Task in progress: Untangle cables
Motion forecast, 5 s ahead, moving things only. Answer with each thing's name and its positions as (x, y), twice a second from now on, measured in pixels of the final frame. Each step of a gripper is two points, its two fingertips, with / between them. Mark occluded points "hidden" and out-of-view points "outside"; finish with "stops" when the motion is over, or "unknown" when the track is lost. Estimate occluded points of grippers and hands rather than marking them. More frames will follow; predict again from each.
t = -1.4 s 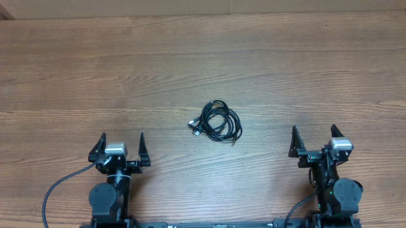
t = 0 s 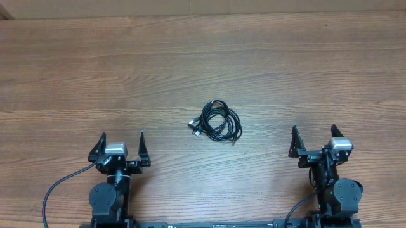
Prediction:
robot's left gripper: (106, 134)/(140, 133) (106, 135)/(140, 133) (106, 135)/(140, 133) (106, 134)/(140, 133) (106, 135)/(140, 133) (106, 134)/(140, 133) (110, 133)/(144, 133) (114, 121)/(151, 132) (144, 109)/(172, 115) (157, 111)/(179, 103) (161, 118)/(182, 106)
robot's right gripper: (297, 127)/(332, 126) (297, 127)/(332, 126) (297, 127)/(331, 126) (297, 127)/(332, 126) (297, 127)/(331, 126) (281, 134)/(311, 125) (270, 155)/(287, 131) (306, 152)/(343, 132) (289, 130)/(311, 126) (276, 111)/(290, 117) (239, 99)/(256, 107)

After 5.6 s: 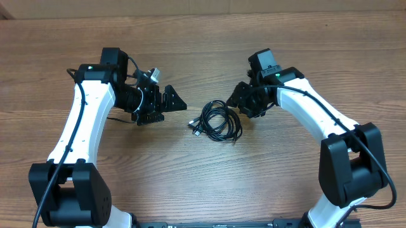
thick black cable: (217, 120) (217, 120) (217, 120) (217, 120) (215, 120) (213, 114) (215, 109) (214, 119) (202, 125) (190, 131) (185, 133)
thin black cable: (218, 122) (218, 122) (218, 122) (218, 122) (216, 122) (214, 119) (211, 119) (209, 126) (210, 129) (210, 132) (211, 134)
thin black cable: (218, 124) (218, 124) (218, 124) (218, 124) (217, 124) (215, 122) (212, 123) (209, 129) (211, 133) (214, 136) (214, 137)
robot's right gripper: (229, 104)/(240, 110) (224, 110)/(234, 113) (224, 112)/(231, 114) (225, 112)/(230, 114) (222, 113)/(225, 114) (219, 113)/(219, 113) (212, 78)/(212, 78) (209, 74)/(209, 74) (213, 87)/(213, 87) (207, 89)/(207, 89) (226, 93)/(255, 106)

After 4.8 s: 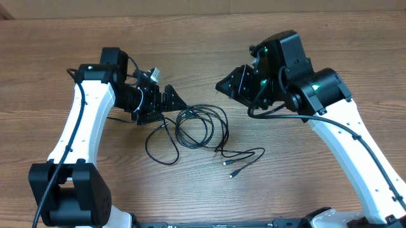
thick black cable: (185, 133) (185, 133) (185, 133) (185, 133) (185, 130) (185, 121) (188, 108) (202, 75) (204, 60) (206, 52) (193, 47)
thin black cable: (211, 134) (211, 134) (211, 134) (211, 134) (211, 133) (211, 133) (212, 128) (217, 106) (212, 100) (214, 94) (216, 88)
thin black cable: (214, 137) (214, 137) (214, 137) (214, 137) (215, 137) (215, 137) (216, 136) (220, 132) (221, 129) (227, 127) (233, 125)
robot's left gripper: (163, 118)/(184, 107) (163, 113)/(184, 103) (136, 121)/(163, 108) (150, 124)/(175, 113) (164, 124)/(179, 118) (173, 121)/(173, 121) (189, 73)/(189, 73) outside outside outside outside
robot's right gripper: (219, 88)/(234, 96) (234, 93)/(265, 105) (278, 84)/(309, 101) stops

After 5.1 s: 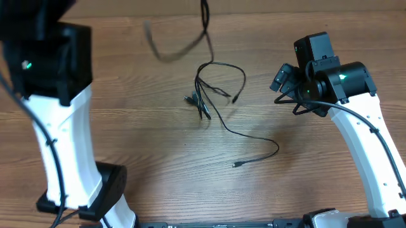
thick black cable: (188, 47) (150, 52) (168, 51) (154, 60) (150, 65) (151, 66) (153, 66) (158, 68) (165, 52) (157, 42) (136, 38)
thin black cable: (214, 89) (204, 103) (189, 105) (186, 116) (185, 118) (185, 118) (185, 118) (188, 118) (199, 118) stops
thin black cable: (233, 125) (229, 126) (216, 128) (213, 129) stops
robot's right gripper: (280, 84)/(311, 101) (280, 84)/(311, 101) (280, 84)/(311, 101) (280, 84)/(311, 101) (256, 72)/(285, 89) (187, 117)/(212, 104) (168, 118)/(177, 111) (176, 104)/(176, 104) (223, 48)/(223, 48) (206, 43)/(206, 43) (176, 24)/(199, 28)

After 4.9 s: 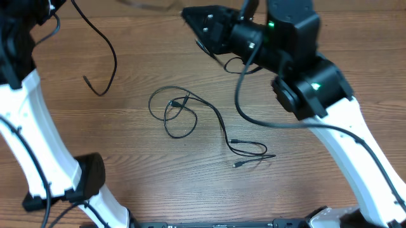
thick black cable: (138, 35) (126, 51) (113, 68) (100, 84) (107, 89) (107, 89) (107, 89) (107, 89) (109, 88) (110, 51) (120, 32)
robot's left gripper: outside (32, 17)/(32, 17) (15, 55)/(31, 24) (36, 59)/(59, 33) (43, 74)/(70, 53) (40, 96)/(66, 78) (59, 97)/(79, 84) (66, 99)/(81, 89) (71, 86)/(72, 86) outside outside
robot's right gripper: (185, 16)/(194, 17) (186, 71)/(216, 76) (205, 106)/(237, 108) (206, 107)/(239, 109) (208, 109)/(240, 111) (205, 111)/(237, 112) (198, 117)/(230, 116) stops

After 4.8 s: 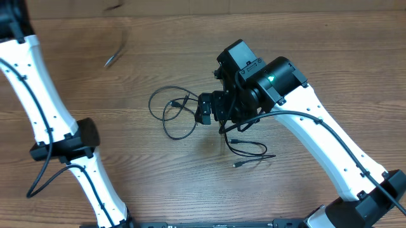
thick black cable: (111, 28) (134, 37) (144, 45) (108, 53) (103, 61) (103, 61) (103, 61) (99, 58) (92, 55) (87, 44) (82, 44)
robot's left gripper: outside outside outside outside/(21, 19) (32, 56)/(54, 38) (90, 49)/(117, 43) (90, 50)/(119, 55) (97, 48)/(116, 55) (92, 60)/(93, 60) (58, 38)/(70, 35) (46, 59)/(74, 50)

